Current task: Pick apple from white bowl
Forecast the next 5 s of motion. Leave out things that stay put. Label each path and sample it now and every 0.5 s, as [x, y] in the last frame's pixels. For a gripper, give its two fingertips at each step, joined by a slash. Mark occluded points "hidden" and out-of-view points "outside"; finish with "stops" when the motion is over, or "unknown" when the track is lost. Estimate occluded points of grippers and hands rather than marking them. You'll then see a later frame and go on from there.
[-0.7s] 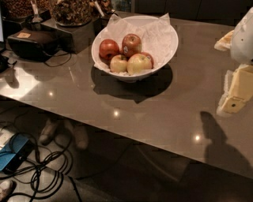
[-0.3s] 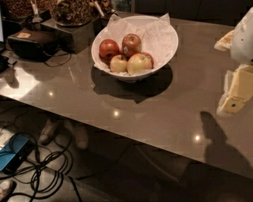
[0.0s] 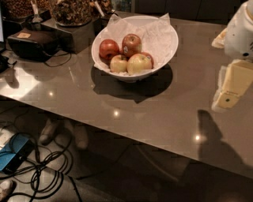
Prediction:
robot gripper: [217, 110]/[213, 45] [187, 85]/[189, 31] [167, 66]/[171, 21] [151, 52]/[157, 14] [145, 45]/[153, 10] [137, 43]/[144, 12] [133, 43]/[140, 16] [132, 45]/[139, 21] [130, 49]/[137, 25] [127, 52]/[135, 28] [126, 53]/[134, 29]

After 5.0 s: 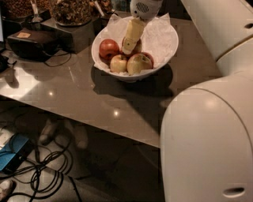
red apple with sticker: [132, 45] [132, 45] [132, 45] [132, 45] [132, 45] [132, 45] [132, 45] [132, 45] [132, 41] [131, 34] [125, 30]
robot gripper: [126, 53]/[134, 29] [127, 55]/[135, 32] [128, 58]/[135, 35] [128, 59]/[135, 35] [127, 59]/[134, 36] [127, 59]/[134, 37] [126, 59]/[133, 38] [125, 58]/[133, 39] [124, 52]/[132, 36] [123, 44]/[131, 29] [117, 41]/[126, 24]

